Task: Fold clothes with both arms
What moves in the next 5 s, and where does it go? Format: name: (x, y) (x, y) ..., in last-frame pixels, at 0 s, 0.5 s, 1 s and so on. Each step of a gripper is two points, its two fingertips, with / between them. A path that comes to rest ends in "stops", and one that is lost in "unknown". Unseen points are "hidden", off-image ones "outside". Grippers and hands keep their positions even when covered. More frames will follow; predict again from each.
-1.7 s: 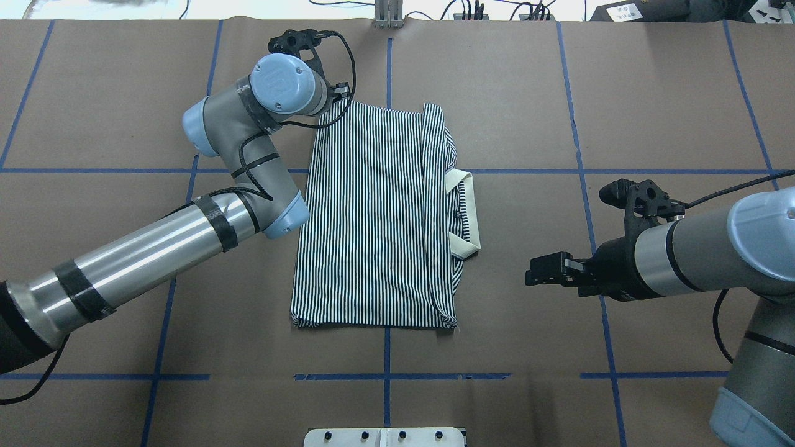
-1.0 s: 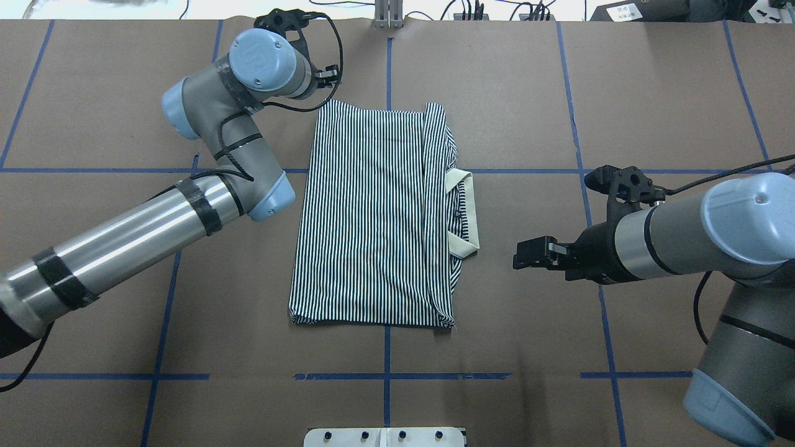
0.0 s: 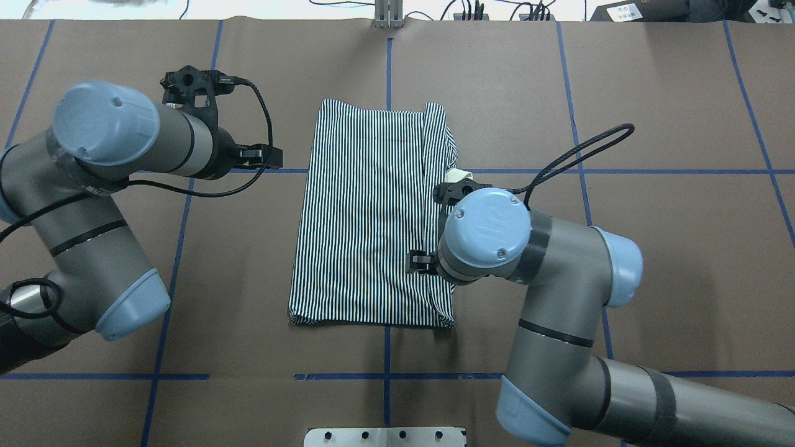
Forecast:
robot's left gripper: (227, 164)/(276, 163) (225, 180)/(274, 179) (224, 182)/(273, 180) (223, 183)/(272, 182) (226, 188)/(275, 186) (228, 190)/(277, 188) stops
robot's right gripper: (425, 271)/(475, 272) (414, 286)/(462, 284) (421, 296)/(467, 290) (427, 301)/(473, 292) (432, 302)/(477, 293) (439, 297)/(485, 288) (458, 295)/(504, 285) (456, 292)/(502, 280) (436, 285)/(481, 271) (438, 294)/(482, 280) (442, 291)/(487, 277)

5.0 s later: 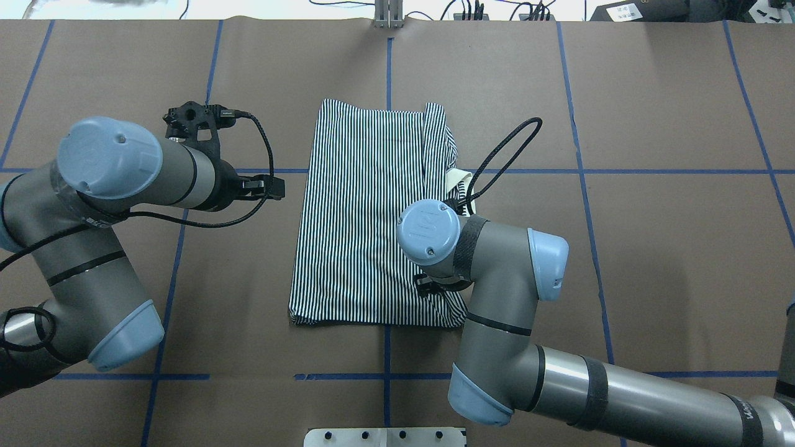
robot's right gripper: (443, 291)/(487, 277) (457, 285)/(501, 271) (473, 277)/(518, 262) (435, 260)/(479, 244) (427, 258)/(470, 241) (436, 262)/(478, 245) (449, 256)/(491, 239) (467, 249)/(510, 231) (472, 240)/(515, 223) (439, 206)/(481, 188) (430, 188)/(470, 171)

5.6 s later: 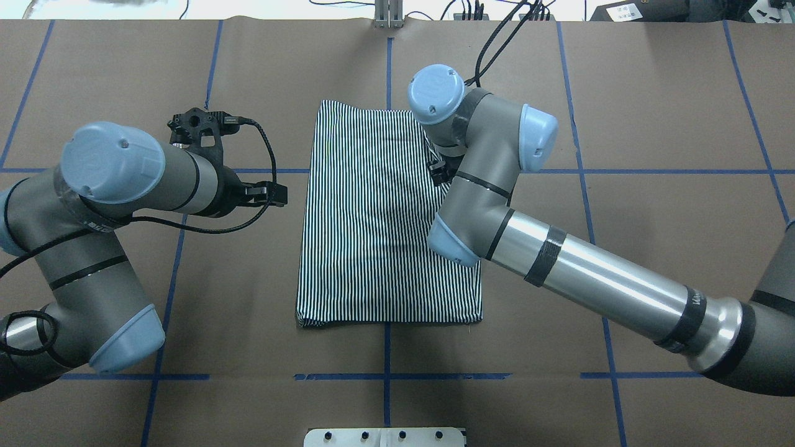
striped shirt with white collar: (389, 217) (389, 217) (389, 217) (389, 217) (389, 217) (409, 209) (420, 205) stops
robot's left gripper: (233, 202)/(281, 201) (235, 203)/(283, 201) (232, 200)/(281, 199) (230, 200)/(279, 199) (230, 201)/(278, 200) (231, 202)/(279, 200) (232, 203)/(281, 202) (235, 205)/(283, 203) (284, 242)/(331, 234) (308, 266)/(352, 256) (310, 272)/(352, 262)
robot's right gripper: (455, 182)/(494, 164) (498, 153)/(538, 132) (445, 137)/(486, 119) (415, 160)/(455, 144) (422, 170)/(461, 155) (454, 162)/(492, 145) (509, 140)/(548, 121) (510, 134)/(550, 116) (480, 127)/(524, 118) (473, 117)/(519, 114) (474, 113)/(520, 111)

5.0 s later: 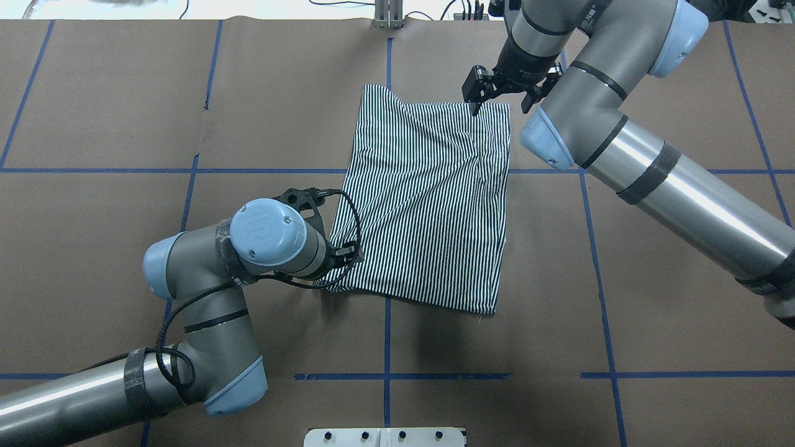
robot's left gripper: (311, 272)/(352, 262) (330, 270)/(340, 268) (334, 269)/(335, 269) (323, 279)/(325, 279) stops
robot's right gripper: (474, 113)/(520, 111) (477, 114)/(524, 112) (481, 129)/(528, 129) (455, 208)/(503, 225) (431, 276)/(469, 309) (433, 290)/(464, 327) (436, 291)/(465, 328) (437, 293)/(467, 330) (444, 299)/(459, 319) (443, 302)/(451, 312) (441, 308)/(442, 310)

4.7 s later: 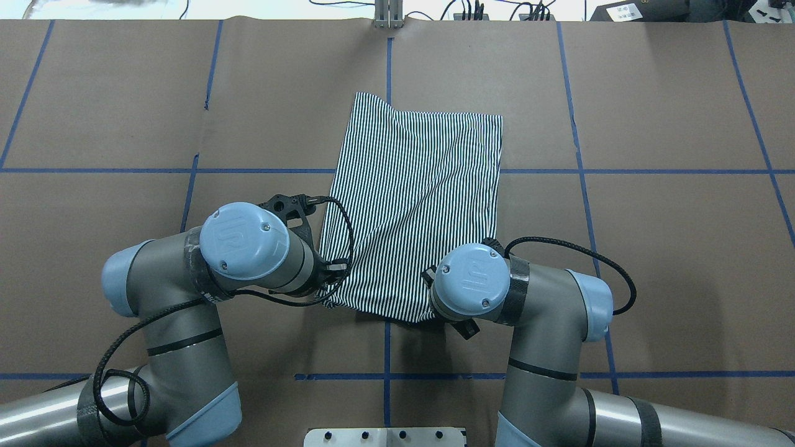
striped shirt with white collar: (415, 212) (412, 222) (402, 247) (396, 252) (394, 233) (393, 219) (391, 207) stops
robot's left gripper: (323, 284)/(324, 283) (326, 290)/(327, 290) (331, 347)/(332, 346) (323, 358)/(325, 358) (311, 267)/(313, 266) (314, 226)/(315, 226) (310, 169)/(312, 168) (257, 122)/(294, 108) (218, 115)/(262, 102) (155, 97)/(203, 90) (137, 92)/(185, 86)
robot's right gripper: (442, 306)/(445, 310) (440, 310)/(442, 313) (445, 334)/(448, 336) (450, 323)/(453, 325) (443, 246)/(446, 248) (437, 200)/(439, 202) (422, 158)/(424, 160) (430, 100)/(454, 118) (402, 102)/(443, 120) (356, 161)/(402, 156) (342, 183)/(384, 170)

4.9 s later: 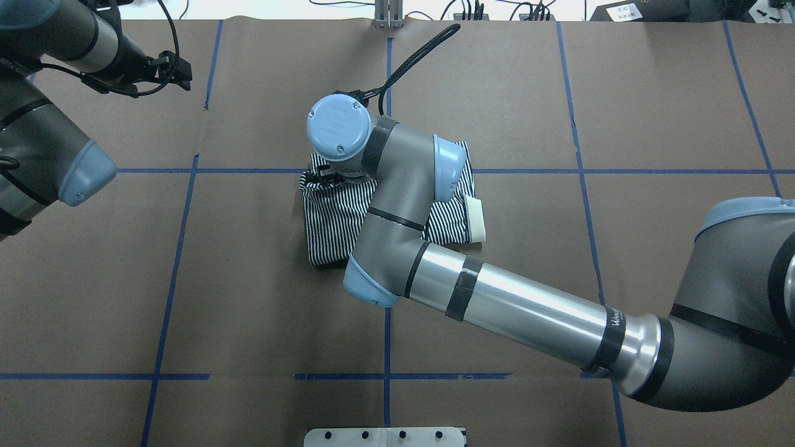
robot's left gripper: (139, 93)/(187, 86) (132, 90)/(181, 84) (131, 90)/(180, 83) (132, 89)/(181, 82) (82, 57)/(132, 56) outside/(10, 53) outside outside outside outside outside
robot's right gripper: (344, 181)/(386, 169) (344, 183)/(384, 170) (333, 143)/(374, 132) (337, 113)/(379, 103) (424, 70)/(468, 59) (607, 47)/(649, 34) (788, 72)/outside outside outside outside outside

